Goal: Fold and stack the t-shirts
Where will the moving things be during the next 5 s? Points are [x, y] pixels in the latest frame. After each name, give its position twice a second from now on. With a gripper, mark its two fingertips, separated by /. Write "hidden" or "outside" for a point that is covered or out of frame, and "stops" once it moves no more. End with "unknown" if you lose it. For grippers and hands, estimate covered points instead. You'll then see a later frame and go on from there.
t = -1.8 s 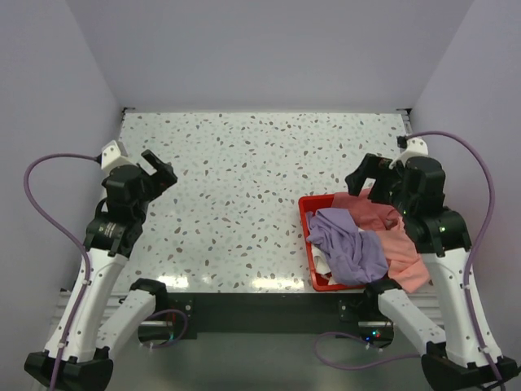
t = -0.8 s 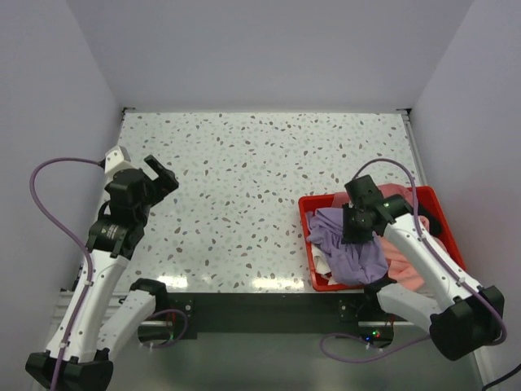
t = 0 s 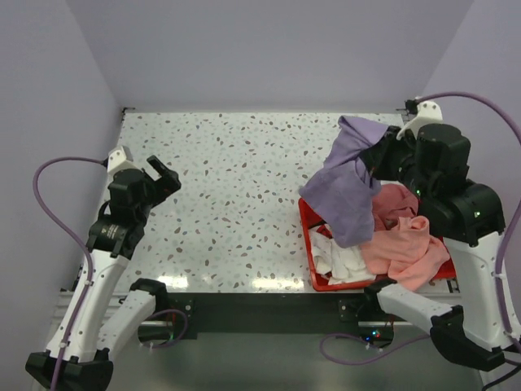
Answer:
purple t-shirt: [346, 181] [307, 160] [231, 182] [240, 208] [240, 208] [240, 208] [240, 208] [241, 208] [242, 208] [241, 207] [232, 201]
robot's left gripper: [150, 189]/[176, 174] [158, 189]/[183, 175] [155, 195]/[180, 180] [165, 221]/[190, 206] [166, 231]/[189, 215] [166, 232]/[189, 215] [166, 232]/[189, 215] [173, 231]/[195, 215] [185, 226]/[196, 218] [189, 220]/[189, 220] [171, 193]/[171, 193]
robot's right gripper: [363, 151]/[364, 151] [300, 97]/[301, 97] [240, 131]/[253, 128] [258, 177]/[282, 168] [220, 241]/[239, 225] [218, 240]/[235, 232] [226, 236]/[232, 234] [231, 234]/[236, 233] [237, 248]/[243, 246] [241, 244]/[241, 244] [277, 194]/[277, 194]

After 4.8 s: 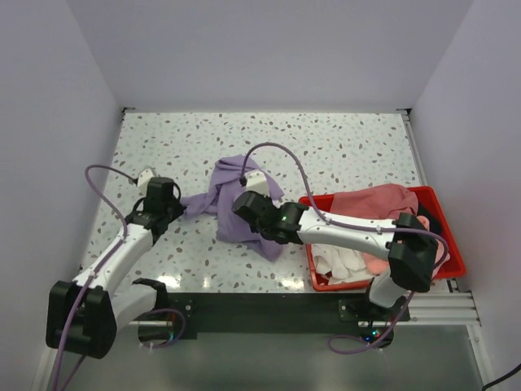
purple t-shirt: [240, 207] [220, 186] [204, 178] [197, 143] [199, 74] [218, 125] [230, 170] [233, 181] [230, 179] [227, 179] [223, 188]
robot's left gripper: [178, 206]/[178, 206] [138, 148]/[138, 148] [56, 113]/[56, 113] [120, 62]/[120, 62] outside [126, 149]/[126, 148] [120, 197]/[139, 173] [174, 216]/[196, 199] [173, 217]/[194, 201] [151, 192]/[170, 175] [150, 171]/[170, 155]
robot's right gripper: [257, 214]/[257, 214] [299, 156]/[300, 155] [343, 100]/[343, 100] [317, 62]/[318, 62] [306, 10]/[306, 10] [306, 139]/[306, 139] [293, 189]/[321, 188] [265, 172]/[291, 167] [252, 192]/[276, 184] [239, 235]/[261, 221] [216, 284]/[232, 261]

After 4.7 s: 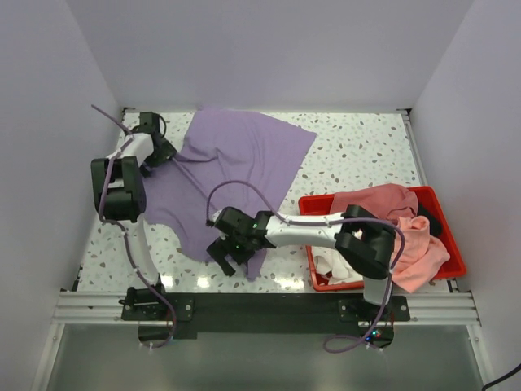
purple t-shirt: [225, 187] [222, 190] [221, 191] [220, 182] [218, 173] stops
robot's left gripper: [150, 175]/[169, 160] [150, 170]/[172, 153] [183, 206]/[207, 195] [168, 193]/[191, 181] [176, 154]/[198, 146] [168, 188]/[191, 176] [168, 200]/[189, 186] [167, 200]/[188, 186] stops
robot's right gripper: [226, 272]/[245, 253] [217, 237]/[237, 218] [258, 168]/[282, 162] [264, 181]/[287, 174] [244, 223]/[267, 212] [220, 199]/[241, 186] [187, 220]/[201, 203] [205, 239]/[215, 220] [199, 244]/[207, 221] [177, 226]/[189, 206] [192, 251]/[203, 229]

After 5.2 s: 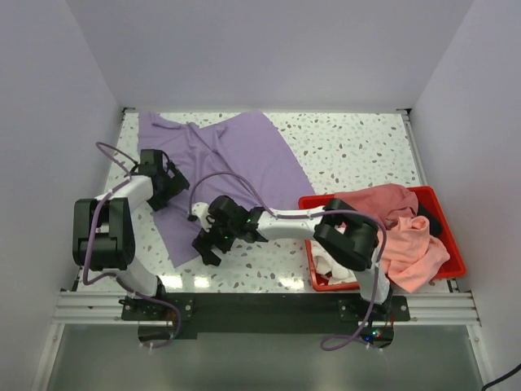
purple t-shirt: [219, 179] [217, 182] [216, 183] [210, 186] [205, 188] [204, 188] [206, 188] [214, 176] [211, 169] stops
robot's left gripper: [166, 204]/[186, 189] [160, 211]/[181, 195] [149, 216]/[169, 198] [136, 226]/[152, 205] [129, 219]/[144, 196] [141, 175]/[158, 155] [150, 165]/[168, 149] [151, 147]/[170, 134] [148, 139]/[166, 127] [139, 143]/[158, 129] [131, 194]/[149, 172]
robot's right gripper: [205, 263]/[216, 241] [215, 259]/[229, 236] [253, 170]/[277, 164] [260, 181]/[284, 176] [251, 214]/[274, 207] [252, 165]/[277, 160] [267, 163]/[290, 159] [281, 149]/[303, 149] [276, 139]/[297, 139] [274, 136]/[295, 135] [268, 153]/[293, 146]

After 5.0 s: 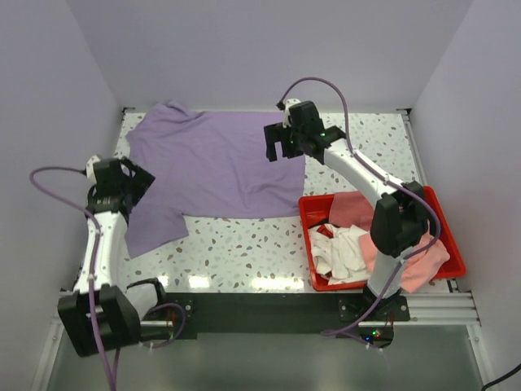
purple t-shirt: [208, 169] [208, 169] [208, 169] [208, 169] [207, 169] [206, 169] [205, 169] [205, 169] [205, 171] [205, 180] [204, 190]
robot's left gripper: [133, 200]/[150, 178] [146, 251]/[161, 227] [141, 250]/[151, 233] [144, 230]/[144, 230] [125, 214]/[125, 214] [118, 219]/[118, 219] [118, 215]/[118, 215] [127, 212]/[127, 212] [127, 212]/[127, 212] [115, 227]/[115, 227] [107, 241]/[107, 241]
robot's right gripper: [269, 155]/[294, 149] [278, 171]/[303, 166] [278, 171]/[303, 166] [280, 184]/[304, 176] [260, 217]/[280, 200] [260, 231]/[280, 214] [271, 234]/[289, 217] [277, 225]/[286, 216] [281, 223]/[281, 223] [282, 238]/[282, 238] [279, 252]/[279, 251]

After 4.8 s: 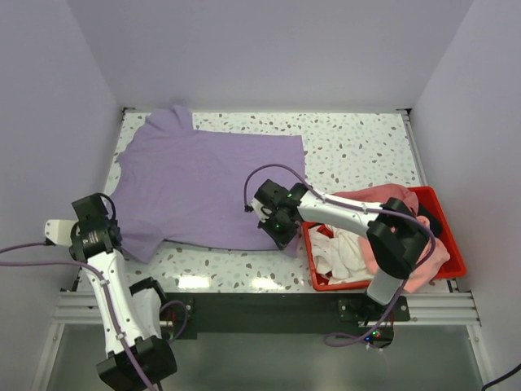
purple t-shirt: [204, 187] [204, 189] [204, 181] [204, 176] [204, 175] [204, 174] [204, 174] [205, 175] [209, 184] [213, 189] [213, 189]
robot's left gripper: [108, 237]/[108, 237] [107, 240]/[107, 240] [112, 214]/[112, 214] [122, 187]/[122, 187] [127, 176]/[127, 176] [123, 174]/[134, 153] [130, 191]/[143, 168] [132, 210]/[146, 187] [122, 233]/[133, 208] [122, 247]/[131, 221] [117, 205]/[126, 178]
robot's right gripper: [280, 248]/[280, 248] [280, 249]/[281, 249] [280, 221]/[280, 221] [284, 201]/[284, 201] [284, 195]/[284, 195] [287, 181]/[301, 171] [268, 190]/[290, 177] [246, 218]/[267, 205] [249, 235]/[269, 220] [253, 243]/[273, 228] [254, 241]/[274, 225]

